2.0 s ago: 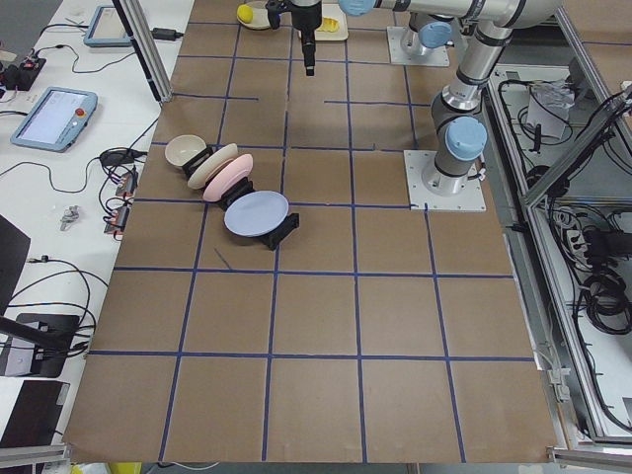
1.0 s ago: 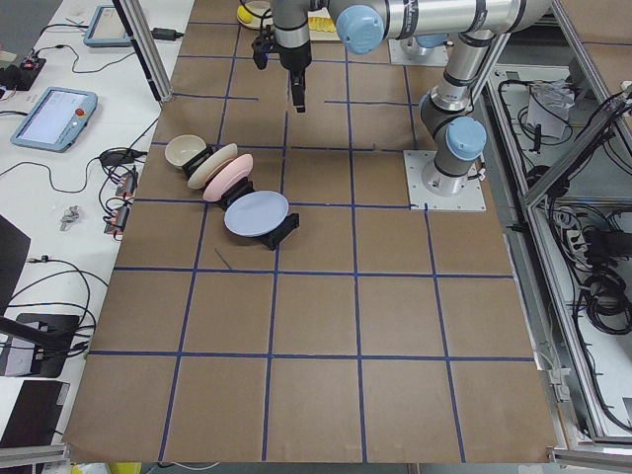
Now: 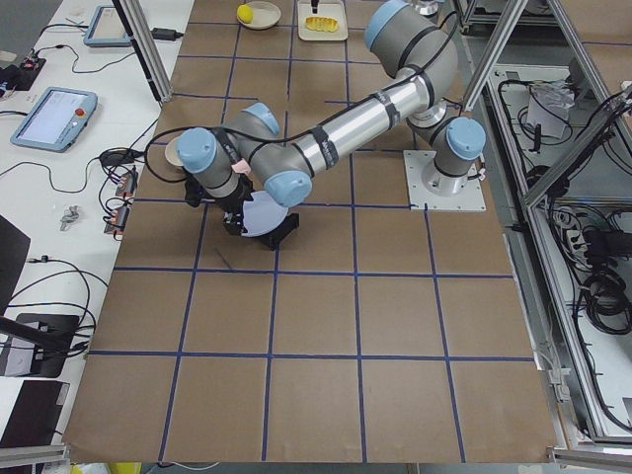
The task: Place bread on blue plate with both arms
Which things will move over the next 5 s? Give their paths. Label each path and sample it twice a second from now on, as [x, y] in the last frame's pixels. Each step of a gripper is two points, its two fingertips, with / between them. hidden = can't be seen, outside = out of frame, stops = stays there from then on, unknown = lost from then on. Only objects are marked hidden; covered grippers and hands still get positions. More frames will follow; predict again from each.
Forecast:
blue plate: [256, 213] [256, 213] [257, 210] [258, 207] [262, 200] [290, 165] [289, 134] [286, 102] [284, 88] [282, 93] [281, 98]
left gripper: [236, 234]/[241, 227] [232, 251]/[237, 241] [233, 247]/[238, 239] [235, 240]/[240, 234] [240, 231]/[244, 226] [272, 192]/[275, 187] [272, 156]/[274, 151] [270, 120]/[272, 116] [269, 101]/[270, 97] [267, 101]/[267, 97] [271, 97]/[271, 92]
right gripper: [315, 13]/[315, 6] [311, 25]/[313, 18] [312, 25]/[314, 19] [313, 23]/[314, 17] [315, 22]/[315, 16] outside outside outside outside outside outside

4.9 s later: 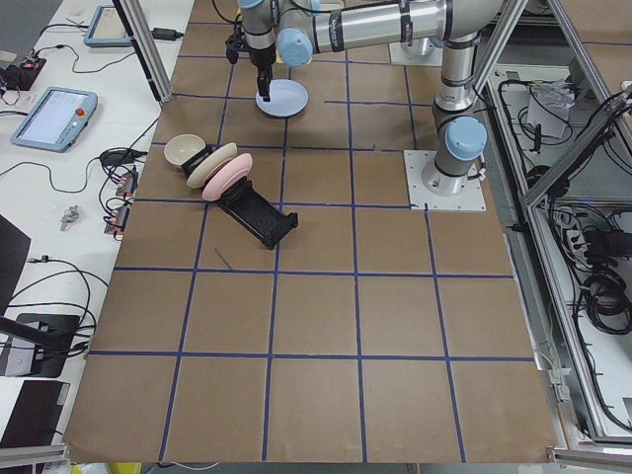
yellow bread: hidden [278, 79] [275, 87] [275, 91] [277, 94] stops
left gripper: [266, 102]/[266, 97] [291, 81]/[291, 76] [295, 77]/[295, 72] [295, 77]/[295, 72] [295, 78]/[295, 73] stops
right gripper: outside [275, 85]/[275, 78] [271, 92]/[271, 85] [273, 96]/[273, 89] [276, 99]/[276, 92] [275, 91]/[275, 84] [263, 54]/[263, 47] outside outside outside outside

